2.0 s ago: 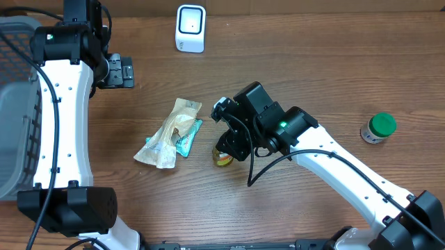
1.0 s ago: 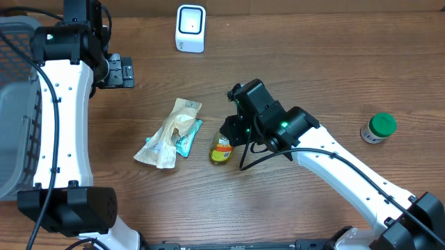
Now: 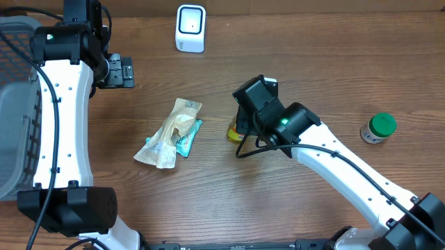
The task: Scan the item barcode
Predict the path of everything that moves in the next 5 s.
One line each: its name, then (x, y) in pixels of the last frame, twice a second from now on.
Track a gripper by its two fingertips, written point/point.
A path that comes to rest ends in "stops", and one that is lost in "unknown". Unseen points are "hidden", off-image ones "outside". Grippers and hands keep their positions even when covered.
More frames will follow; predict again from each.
robot's right gripper: (247, 118)/(253, 119) (244, 120)/(251, 120) (248, 121)/(254, 122) (237, 121)/(264, 124) (236, 112)/(272, 109) (236, 133)/(268, 121) (232, 136)/(261, 120) (229, 124)/(260, 107) (237, 133)/(261, 120) (239, 132)/(258, 121) (241, 133)/(259, 123)

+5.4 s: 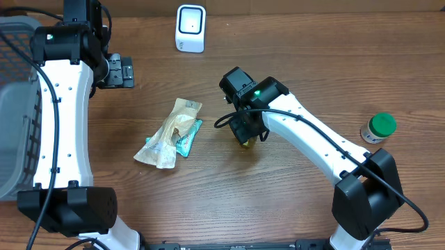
bottle of yellow liquid: (248, 131) (248, 132) (248, 131) (247, 131) (246, 131) (221, 136) (205, 147) (205, 148) (208, 147) (230, 116) (229, 79)
robot's right gripper: (242, 135)/(259, 124) (242, 134)/(257, 125) (243, 134)/(259, 125) (245, 134)/(258, 126) (245, 134)/(254, 129) (228, 132)/(237, 130) (218, 140)/(223, 141) (218, 142)/(222, 142) (220, 141)/(224, 140) (244, 117)/(252, 113) (251, 78)/(261, 72)

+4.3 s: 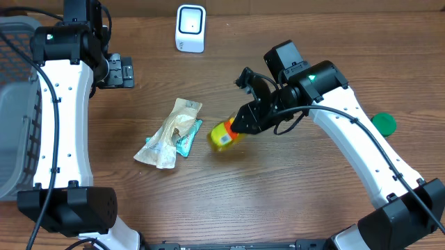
bottle of yellow liquid: (230, 131) (229, 94) (225, 60) (207, 37) (189, 14) (188, 8) (191, 6) (193, 12) (188, 10) hidden hidden
robot's right gripper: (236, 129)/(243, 125) (255, 89)/(264, 84) (218, 63)/(227, 56) (192, 39)/(198, 31) (188, 24)/(193, 16) (201, 9)/(207, 1) (195, 12)/(200, 5) (197, 24)/(200, 16) (189, 17)/(193, 10) (216, 22)/(224, 15) (328, 56)/(339, 56)

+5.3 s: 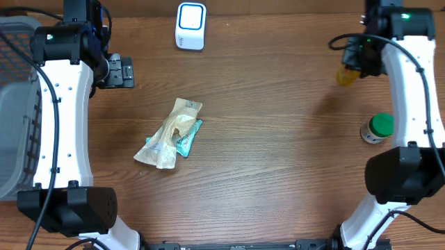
bottle of yellow liquid: (352, 70) (350, 84) (347, 86) (347, 90) (347, 95) stops
beige plastic pouch: (170, 135) (170, 135) (170, 135) (170, 135) (170, 135) (170, 135) (170, 135) (170, 135) (170, 135) (170, 135) (178, 133)
robot's right gripper: (351, 67)/(362, 69) (349, 83)/(359, 85) (347, 79)/(357, 83) (345, 81)/(354, 84) (340, 90)/(358, 95) (338, 88)/(373, 96) (331, 47)/(365, 61) (250, 83)/(275, 88) (177, 141)/(203, 140) (152, 137)/(180, 138) (160, 138)/(185, 141)

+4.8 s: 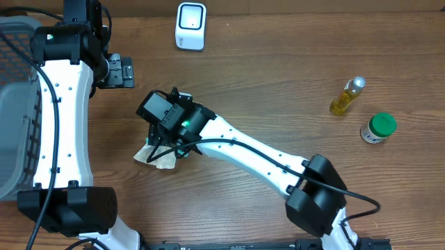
beige plastic pouch: (170, 135) (192, 131) (214, 128) (236, 125) (240, 126) (244, 127) (245, 128) stops
robot's right gripper: (158, 136)/(184, 138) (165, 141)/(183, 143) (194, 142)/(194, 142) (241, 121)/(241, 121) (243, 126)/(252, 125) (235, 140)/(257, 140) (231, 136)/(261, 135) (229, 120)/(251, 118) (231, 129)/(262, 126) (230, 114)/(263, 111) (230, 132)/(263, 129)

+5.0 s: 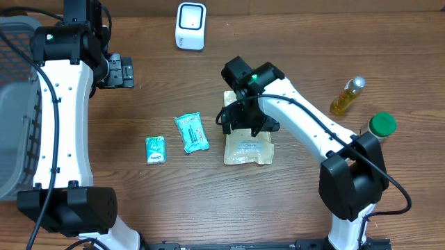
robot's right gripper: (230, 132)/(263, 129) (221, 149)/(253, 148) (213, 153)/(244, 152) (218, 154)/(241, 155) (241, 125)/(262, 130) (242, 127)/(260, 133) (251, 134)/(263, 138) (257, 118)/(269, 122) (246, 133)/(264, 136) (249, 135)/(262, 137) (253, 136)/(253, 136)

